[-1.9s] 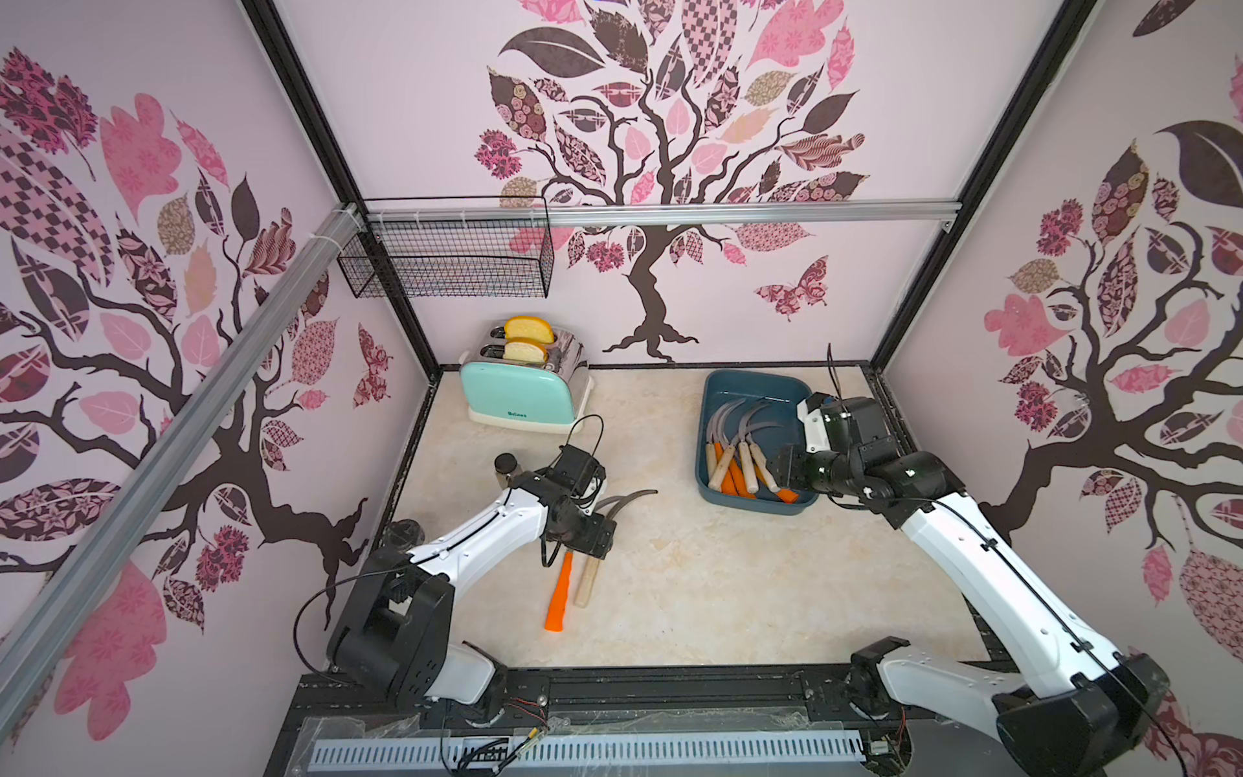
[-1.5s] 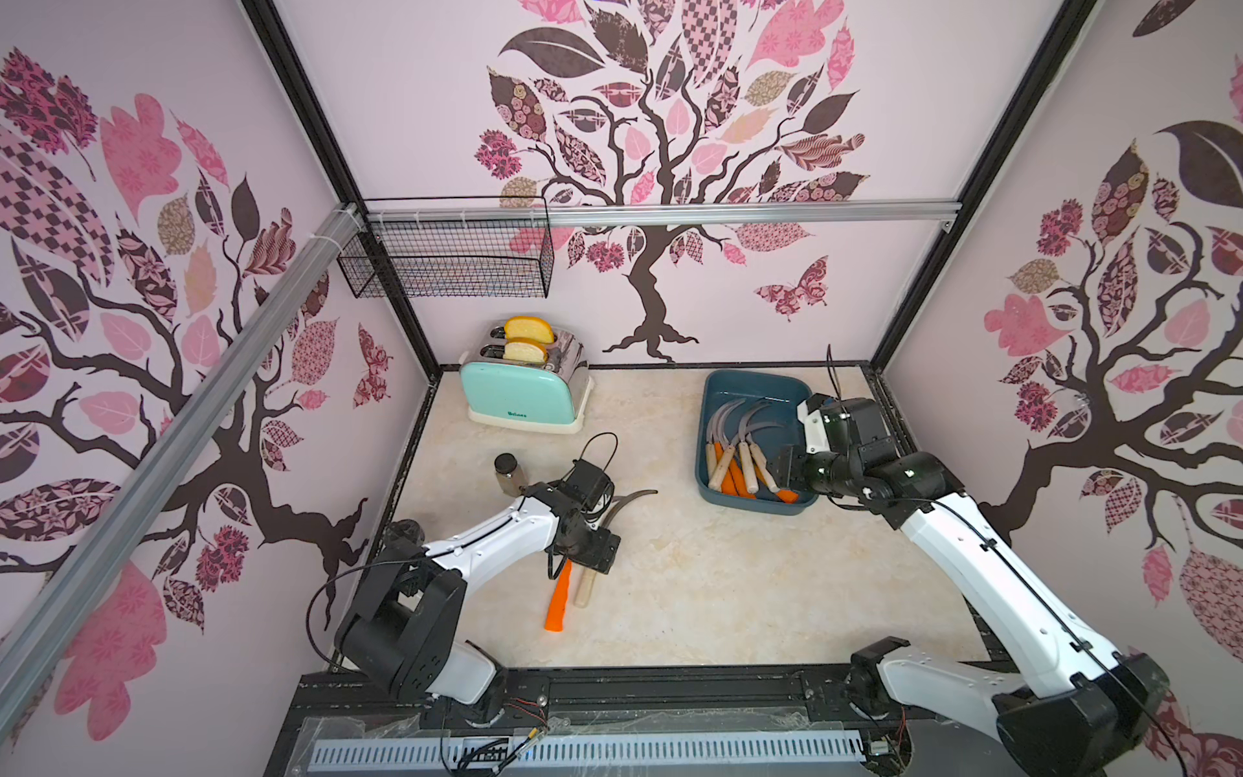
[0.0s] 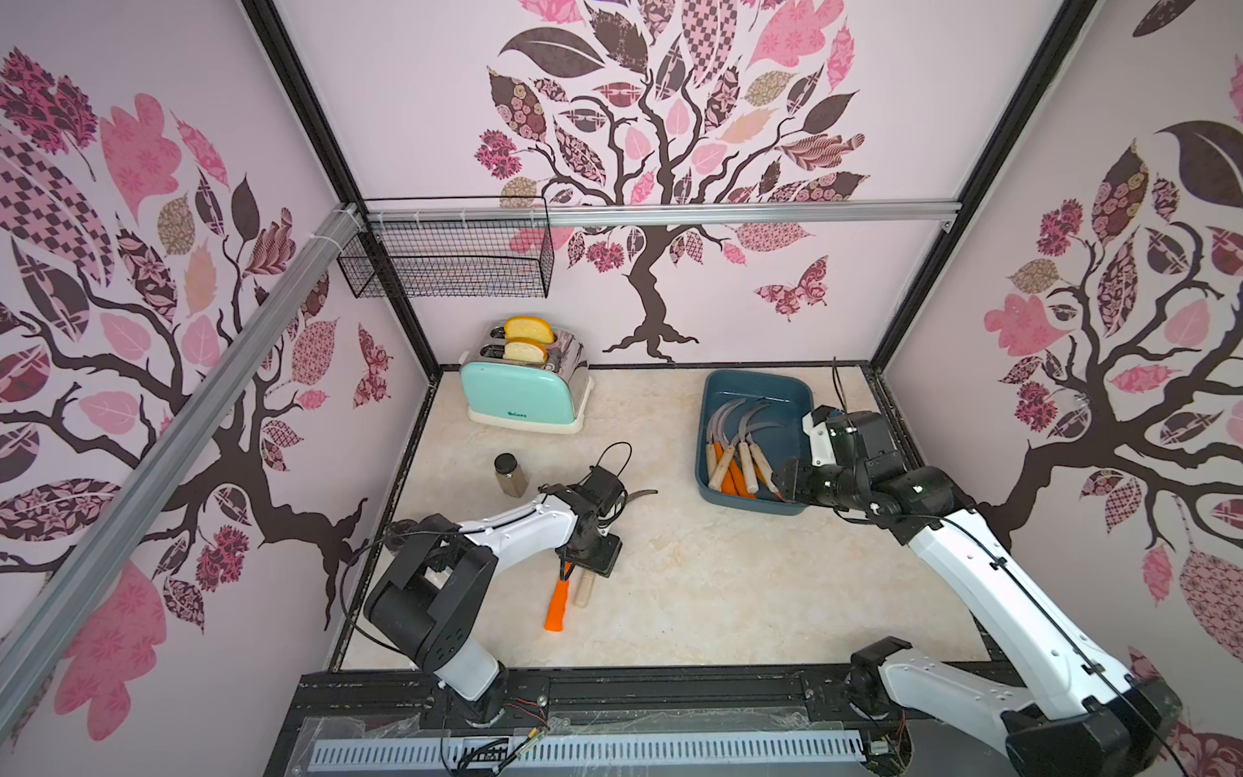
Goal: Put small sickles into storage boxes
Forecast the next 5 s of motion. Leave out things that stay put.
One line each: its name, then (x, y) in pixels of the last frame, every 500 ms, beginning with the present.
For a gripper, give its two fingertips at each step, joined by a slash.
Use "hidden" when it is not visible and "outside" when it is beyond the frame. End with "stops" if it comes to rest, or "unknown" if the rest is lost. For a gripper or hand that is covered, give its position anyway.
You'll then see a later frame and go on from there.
wooden-handled sickle: (602, 546) (602, 546) (604, 546) (606, 535) (623, 498) (668, 438) (713, 405) (731, 404) (736, 412) (739, 422) (737, 431)
robot's left gripper: (585, 557)/(611, 568) (588, 557)/(606, 565) (590, 558)/(601, 562) (591, 557)/(602, 561) (600, 517)/(611, 522) (654, 448)/(664, 452) (693, 414)/(704, 416) (720, 416)/(730, 419) (725, 423)/(735, 426) (722, 435)/(732, 438) (721, 443)/(731, 445)
robot's right gripper: (771, 477)/(793, 480) (771, 477)/(793, 481) (771, 477)/(793, 481) (771, 478)/(793, 481) (778, 472)/(801, 476) (794, 464)/(817, 469) (801, 475)/(823, 480) (803, 476)/(825, 481) (803, 485)/(826, 489) stops

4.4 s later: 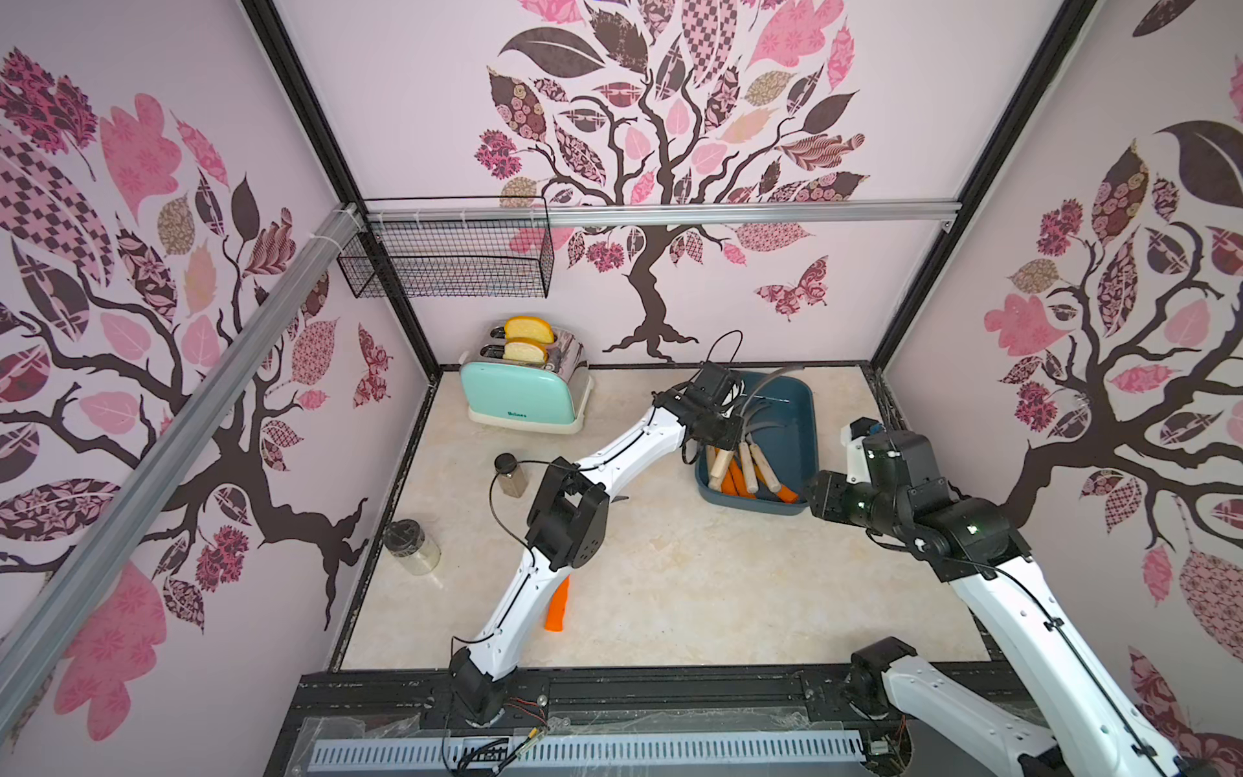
wooden-handled sickle: (740, 420) (738, 429) (735, 439) (734, 441) stops
robot's left gripper: (723, 431)/(734, 434) (721, 440)/(731, 443) (717, 457)/(727, 459) (715, 459)/(726, 462) (713, 457)/(729, 460) (717, 433)/(739, 438) (645, 376)/(683, 378) (529, 408)/(579, 413) (446, 449)/(497, 433) stops
robot's right gripper: (804, 486)/(826, 491) (803, 489)/(826, 494) (805, 490)/(827, 495) (804, 494)/(827, 498) (804, 494)/(827, 498) (806, 494)/(831, 499) (795, 490)/(822, 495) (691, 511)/(719, 508) (592, 563)/(623, 554) (546, 576)/(579, 566) (547, 589)/(579, 577)

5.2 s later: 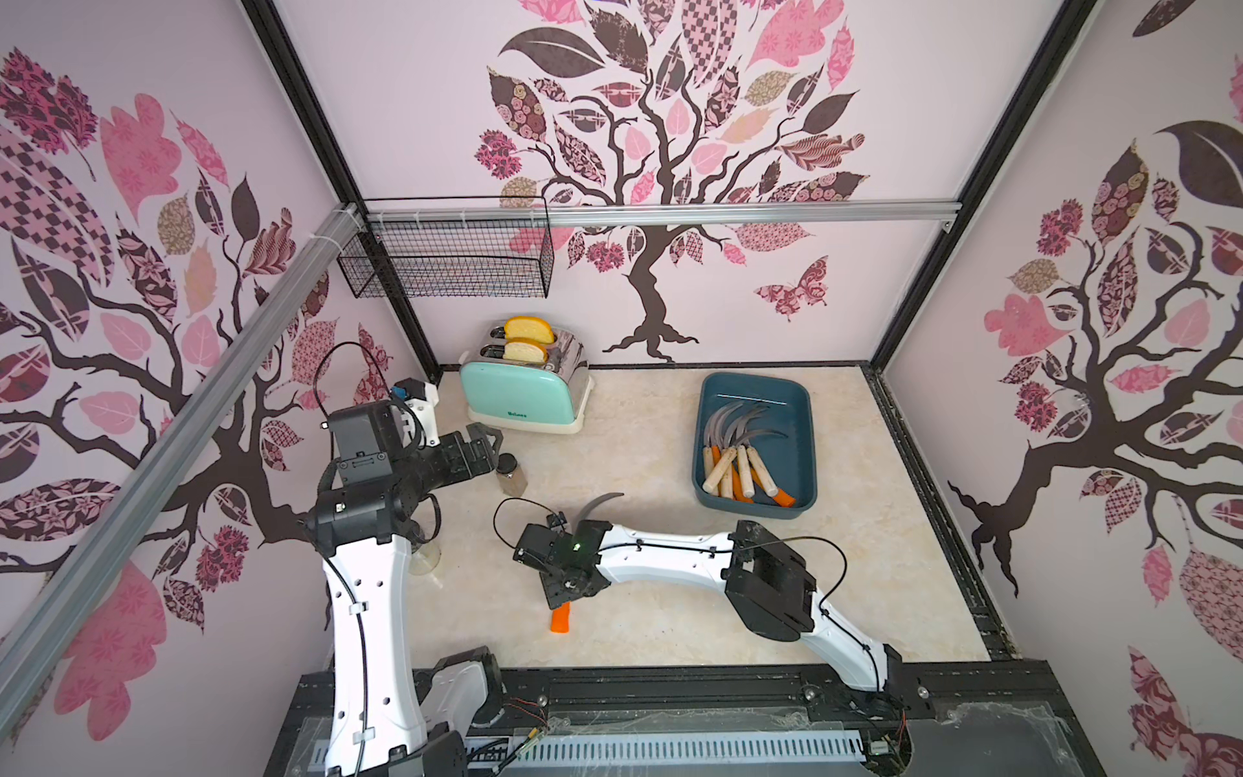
orange-handled sickle: (573, 563) (573, 561) (571, 557) (573, 556) (574, 555) (580, 552) (591, 523) (679, 442) (716, 433) (739, 442) (756, 452)
robot's left gripper: (448, 450)/(499, 435) (453, 450)/(502, 435) (457, 449)/(505, 434) (459, 448)/(506, 433) (459, 445)/(506, 430) (460, 441)/(506, 427) (463, 439)/(508, 426) (484, 434)/(530, 426) (516, 431)/(563, 436) (519, 437)/(566, 445) (520, 443)/(566, 453)
robot's right gripper: (554, 592)/(584, 580) (564, 595)/(591, 583) (577, 597)/(598, 587) (580, 596)/(597, 588) (582, 595)/(595, 588) (589, 594)/(602, 586) (593, 561)/(607, 555) (666, 481)/(680, 479) (744, 454)/(756, 457) (748, 457)/(760, 461) (748, 472)/(760, 475)

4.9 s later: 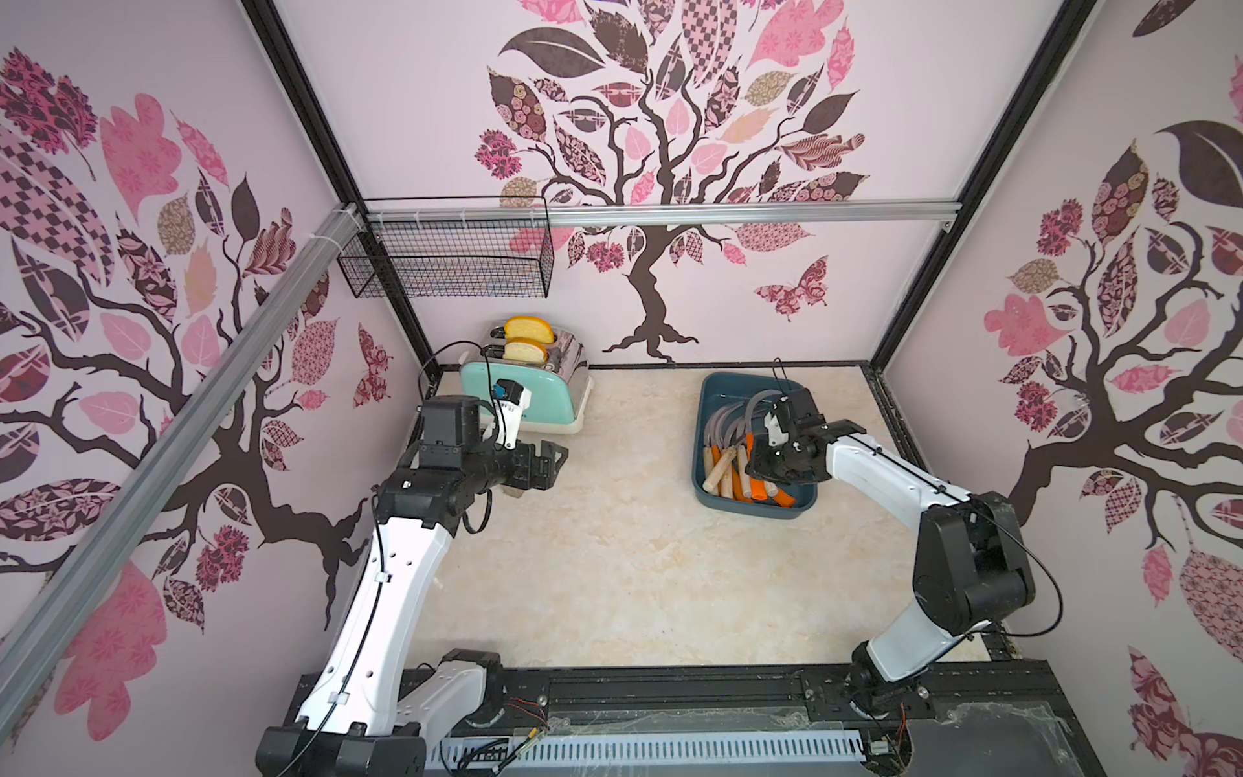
robot's left gripper: (519, 443)/(566, 453) (520, 443)/(567, 453) (520, 443)/(567, 453) (522, 443)/(568, 453) (520, 431)/(568, 442) (499, 380)/(555, 389) (453, 456)/(507, 451) (481, 479)/(527, 474) (483, 466)/(529, 463) stops
robot's right gripper: (747, 470)/(759, 473) (749, 478)/(761, 481) (748, 479)/(762, 483) (747, 478)/(764, 482) (751, 452)/(778, 457) (776, 440)/(824, 441) (803, 466)/(855, 471) (812, 477)/(864, 485) (825, 476)/(873, 489) (801, 460)/(846, 466) (798, 463)/(843, 468)

